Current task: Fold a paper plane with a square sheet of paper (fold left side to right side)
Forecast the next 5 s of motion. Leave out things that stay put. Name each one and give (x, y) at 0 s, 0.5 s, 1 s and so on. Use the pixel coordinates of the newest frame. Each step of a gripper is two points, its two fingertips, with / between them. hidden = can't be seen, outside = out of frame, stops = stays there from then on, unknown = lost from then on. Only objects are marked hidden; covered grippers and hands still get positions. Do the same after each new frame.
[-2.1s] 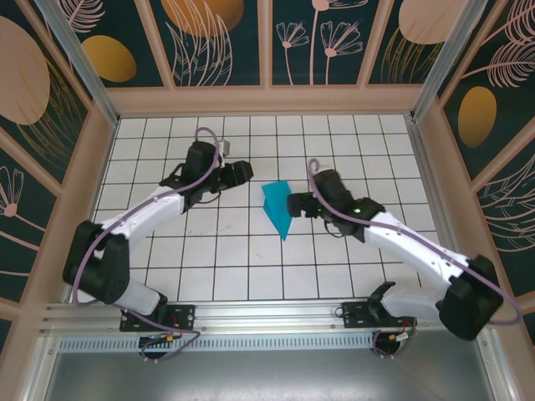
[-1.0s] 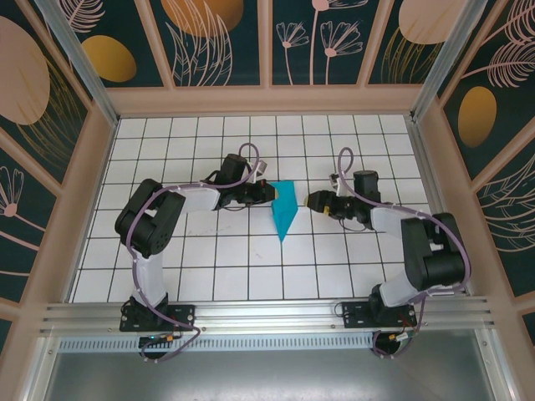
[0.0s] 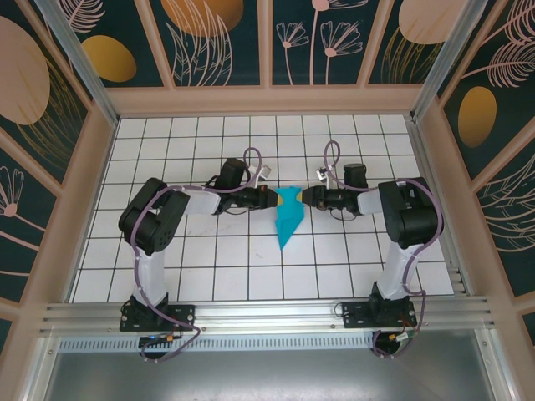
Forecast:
robot's left gripper: (281, 202)/(281, 202) (269, 200)/(278, 199) (265, 193)/(277, 197) (276, 223)/(290, 229) (276, 228)/(293, 236) (274, 230)/(288, 237) (277, 231)/(286, 235) (284, 233)/(288, 235) (280, 231)/(281, 231) (284, 227)/(285, 227) (286, 229)/(287, 229)
robot's right gripper: (297, 197)/(300, 199) (299, 197)/(299, 198) (300, 201)/(300, 201) (295, 199)/(295, 199) (296, 198)/(296, 198) (294, 199)/(294, 200) (295, 201)/(295, 201) (296, 197)/(302, 201) (306, 199)/(319, 206) (291, 213)/(305, 220) (289, 213)/(301, 220)

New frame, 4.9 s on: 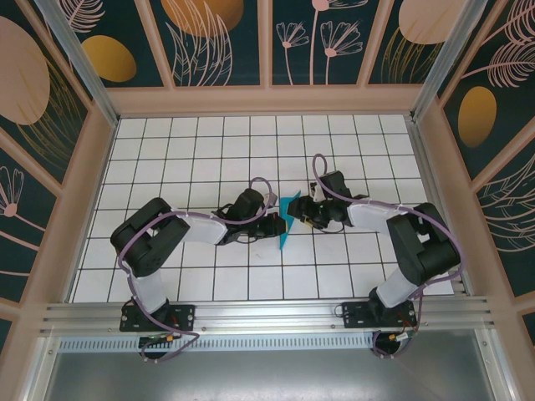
robot's left gripper: (286, 228)/(287, 228) (286, 230)/(288, 230) (284, 231)/(289, 230) (282, 226)/(290, 224) (273, 213)/(281, 210) (276, 211)/(285, 209) (265, 200)/(274, 199) (266, 221)/(271, 220) (271, 220)/(275, 219) (274, 219)/(278, 218) (277, 218)/(280, 218)

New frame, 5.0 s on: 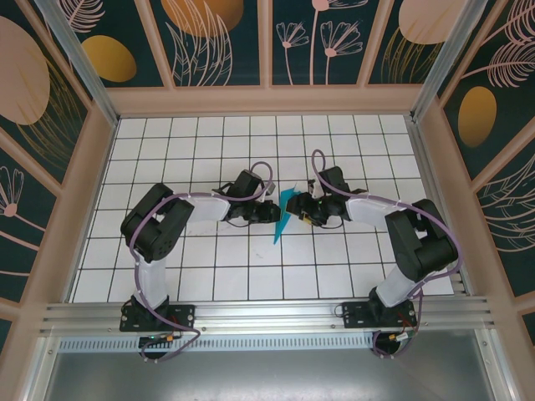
robot's left gripper: (277, 218)/(280, 218) (278, 218)/(280, 218) (278, 218)/(283, 218) (278, 217)/(283, 217) (277, 217)/(283, 217) (278, 204)/(285, 204) (289, 216)/(294, 215) (287, 220)/(291, 219) stops
robot's right gripper: (287, 210)/(300, 217) (286, 208)/(299, 215) (292, 206)/(306, 214) (301, 205)/(314, 214) (296, 198)/(306, 206) (301, 204)/(303, 205) (303, 208)/(304, 209) (303, 207)/(305, 209) (298, 203)/(303, 207) (293, 202)/(299, 207) (288, 202)/(294, 206)

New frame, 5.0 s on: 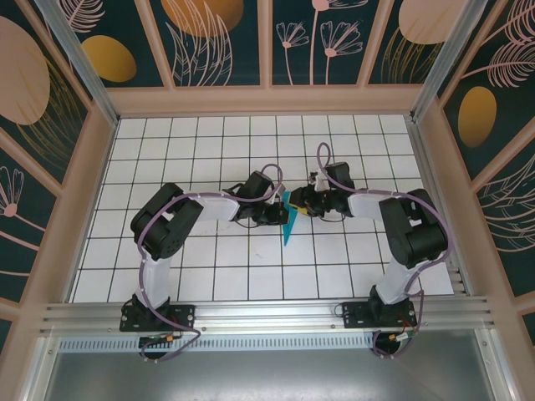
robot's left gripper: (287, 221)/(288, 221) (287, 221)/(288, 221) (278, 215)/(282, 215) (271, 210)/(274, 209) (274, 214)/(279, 211) (276, 215)/(282, 212) (265, 220)/(274, 218) (272, 217)/(275, 217) (274, 217)/(276, 216) (279, 216)/(280, 216) (284, 213)/(285, 212)
robot's right gripper: (288, 201)/(294, 206) (286, 204)/(293, 209) (286, 203)/(292, 208) (285, 203)/(292, 208) (285, 202)/(291, 207) (286, 202)/(292, 207) (286, 203)/(292, 208) (290, 197)/(296, 201) (301, 197)/(308, 202) (310, 205)/(319, 212) (305, 202)/(310, 208)

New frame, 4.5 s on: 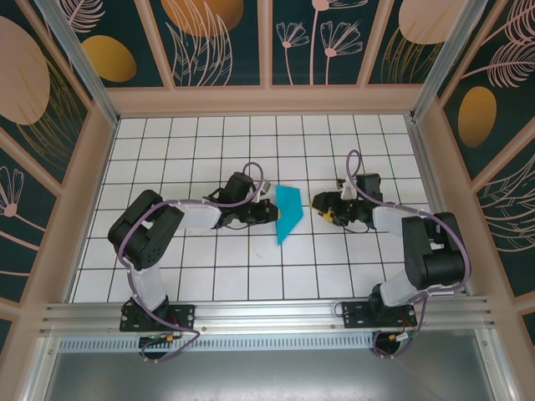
blue folded paper: (288, 211) (291, 210) (294, 209) (295, 211) (296, 213) stops
robot's left gripper: (279, 216)/(280, 216) (284, 213)/(285, 212) (284, 215)/(285, 215) (261, 215)/(271, 214) (282, 221)/(294, 225) (289, 224)/(303, 229) (292, 227)/(306, 233) (292, 227)/(305, 233) (292, 233)/(306, 240) (290, 232)/(300, 237) (291, 233)/(297, 236)
robot's right gripper: (310, 204)/(319, 212) (305, 202)/(310, 208) (305, 203)/(305, 204) (305, 208)/(305, 208) (306, 203)/(307, 203) (307, 205)/(307, 205) stops

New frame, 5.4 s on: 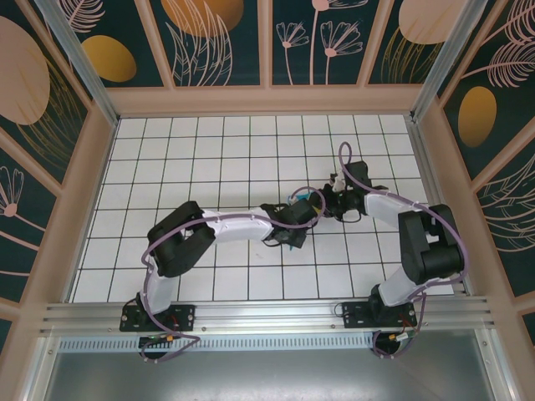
robot's left gripper: (293, 234)/(295, 235) (292, 235)/(293, 236) (293, 237)/(294, 237) (293, 237)/(295, 238) (293, 237)/(295, 238) (292, 237)/(297, 238) (294, 233)/(301, 234) (291, 228)/(300, 229) (280, 220)/(289, 220) (286, 214)/(293, 212) (290, 212)/(295, 211)
robot's right gripper: (307, 204)/(311, 207) (328, 188)/(335, 194) (309, 211)/(314, 215) (302, 210)/(313, 216) (297, 212)/(308, 218) stops

